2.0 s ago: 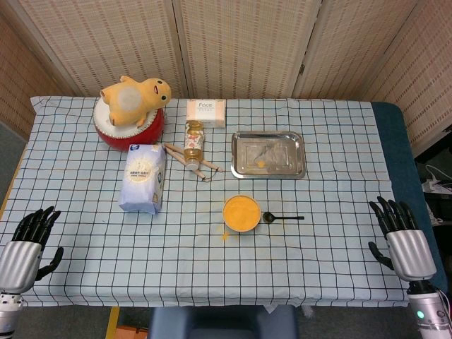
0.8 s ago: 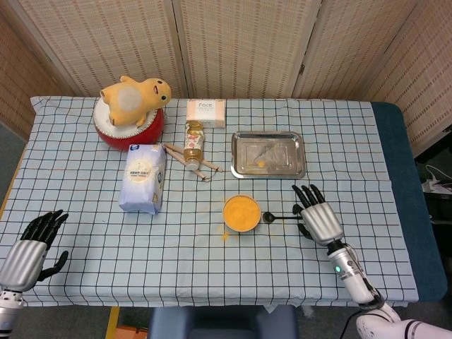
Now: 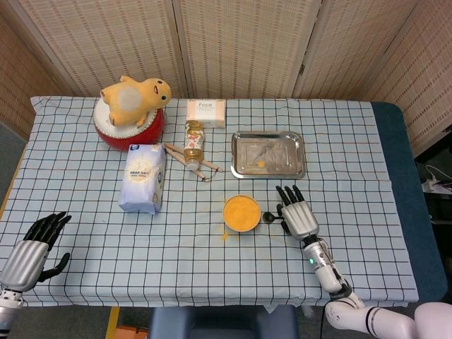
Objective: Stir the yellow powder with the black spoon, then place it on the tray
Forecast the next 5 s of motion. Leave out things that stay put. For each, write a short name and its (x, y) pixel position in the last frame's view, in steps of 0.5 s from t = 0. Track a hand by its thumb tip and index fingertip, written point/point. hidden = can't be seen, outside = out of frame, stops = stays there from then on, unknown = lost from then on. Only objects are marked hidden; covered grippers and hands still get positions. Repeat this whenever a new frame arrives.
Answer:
black spoon: (282, 218) (282, 218) (284, 218) (285, 211) (269, 204) (252, 203) stops
right robot hand: (283, 222)/(280, 215) (278, 220)/(275, 215) (279, 220)/(277, 215) (280, 214)/(278, 211) (265, 207)/(263, 202) (250, 205)/(247, 201) (261, 201)/(258, 197) (269, 199)/(266, 195) stops

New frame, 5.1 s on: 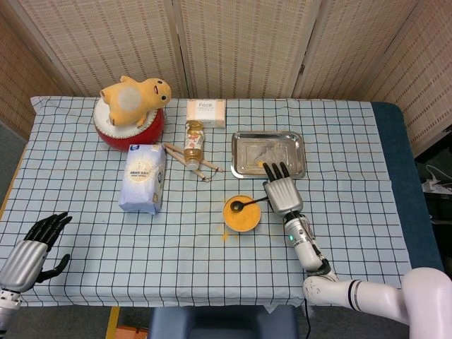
black spoon: (250, 203) (250, 203) (250, 203) (249, 203) (248, 201) (251, 195) (256, 193) (255, 199) (251, 207) (252, 196) (249, 197)
right robot hand: (271, 198)/(268, 194) (271, 199)/(268, 195) (270, 200)/(268, 196) (270, 200)/(267, 195) (268, 197)/(265, 192) (268, 191)/(264, 186) (265, 191)/(262, 186) (260, 197)/(256, 192) (254, 206)/(250, 199) (256, 195)/(252, 189) (251, 197)/(248, 192)

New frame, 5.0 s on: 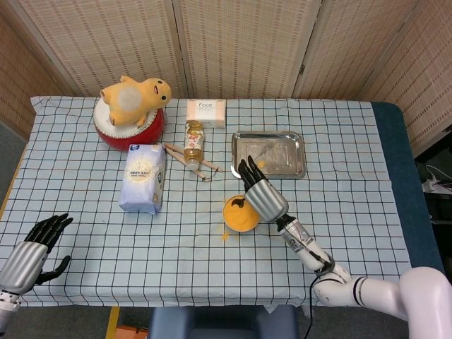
black spoon: (249, 197) (248, 204) (249, 204) (248, 209) (251, 205) (251, 201) (250, 207) (252, 206) (253, 199) (251, 196) (248, 201)
right robot hand: (251, 197)/(248, 192) (250, 204)/(246, 198) (256, 202)/(251, 196) (254, 207)/(250, 201) (254, 204)/(249, 199) (256, 198)/(252, 193) (255, 204)/(251, 199) (255, 205)/(251, 199) (255, 198)/(251, 193) (253, 195)/(249, 190) (251, 201)/(247, 196)

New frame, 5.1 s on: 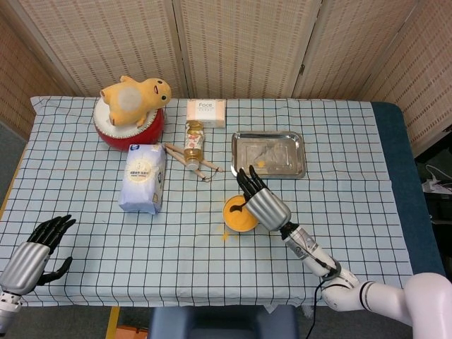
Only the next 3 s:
black spoon: (247, 202) (248, 200) (249, 199) (250, 200) (259, 184) (268, 162) (269, 166)
right robot hand: (251, 202)/(246, 197) (254, 199)/(249, 194) (251, 200)/(247, 195) (250, 202)/(244, 198) (266, 184)/(262, 179) (287, 161)/(285, 155) (285, 163)/(282, 150)

